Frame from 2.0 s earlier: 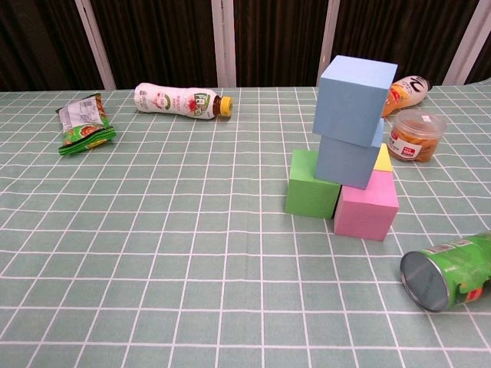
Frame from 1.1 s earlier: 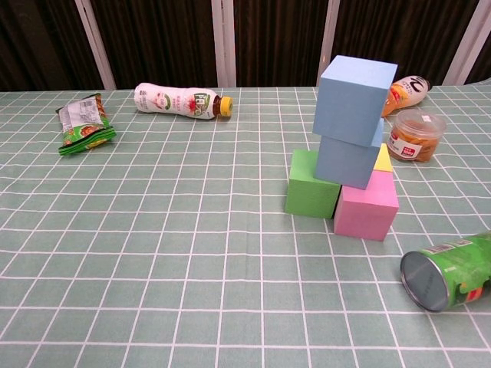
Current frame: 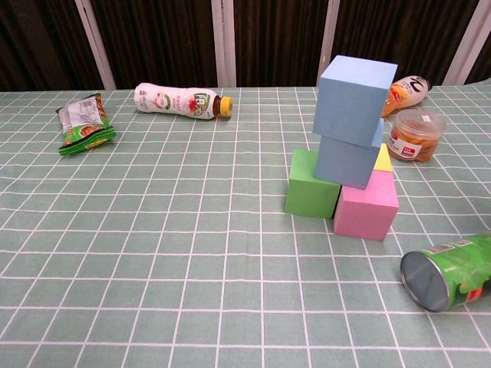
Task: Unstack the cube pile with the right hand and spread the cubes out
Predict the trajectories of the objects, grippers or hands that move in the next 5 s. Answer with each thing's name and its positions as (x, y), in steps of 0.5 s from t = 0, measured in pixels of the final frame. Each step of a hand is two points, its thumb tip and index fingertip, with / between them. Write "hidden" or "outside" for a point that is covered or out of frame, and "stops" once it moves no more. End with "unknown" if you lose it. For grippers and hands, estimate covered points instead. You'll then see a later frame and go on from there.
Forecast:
light blue cube: (354, 100) (354, 100) (354, 100) (354, 100) (355, 99) (350, 89) (316, 63) (278, 98) (273, 138) (272, 148) (272, 148)
right robot hand: outside (463, 90)/(438, 24) (420, 116)/(375, 61) (369, 105)/(344, 55) (352, 100)/(340, 53) (343, 85)/(342, 43) (307, 60)/(313, 19) (267, 89)/(278, 49) (272, 90)/(284, 39) (334, 93)/(334, 38) (375, 102)/(360, 39)

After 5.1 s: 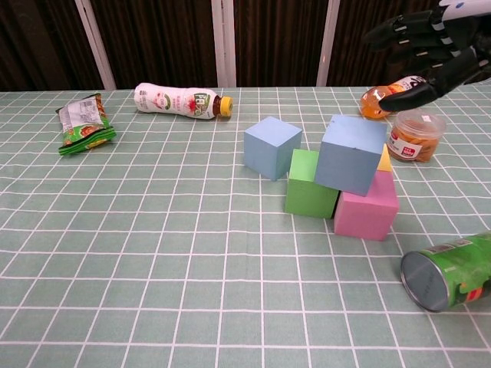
light blue cube: (351, 155) (351, 155) (352, 155) (337, 145) (285, 124) (194, 139) (168, 172) (174, 171) (181, 176) stops
green cube: (314, 184) (314, 184) (314, 184) (315, 184) (315, 186) (315, 186) (315, 186) (315, 186) (315, 186) (315, 191) (336, 177)
pink cube: (366, 204) (366, 204) (366, 205) (368, 208) (371, 212) (371, 212) hidden (371, 212) (371, 212) (372, 214) (383, 213)
yellow cube: (365, 168) (365, 168) (365, 168) (365, 168) (365, 168) (365, 168) hidden (365, 168) (365, 168) (367, 169) (384, 162)
right robot hand: (381, 104)/(364, 39) (352, 133)/(339, 64) (330, 150)/(327, 100) (315, 148)/(314, 111) (259, 124)/(268, 78) (161, 141)/(174, 90) (151, 176)/(156, 121) (211, 156)/(214, 94) (264, 173)/(263, 115) (294, 194)/(291, 139) (324, 186)/(318, 130)

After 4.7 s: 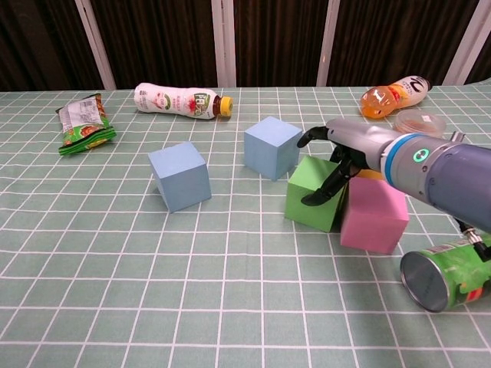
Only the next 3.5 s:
green cube: (315, 194) (349, 166) (367, 143) (340, 133) (309, 149) (313, 195) (298, 239) (298, 239)
pink cube: (374, 215) (389, 211) (398, 208) stops
yellow cube: (367, 170) (394, 157) (409, 148) stops
clear plastic snack jar: (416, 136) hidden hidden (435, 129) stops
right robot hand: (303, 200)/(299, 145) (339, 176)/(331, 120) (356, 154)/(347, 98) (328, 139)/(323, 84) (297, 152)/(293, 96) (303, 202)/(289, 133) (302, 244)/(277, 152) (338, 171)/(320, 71)

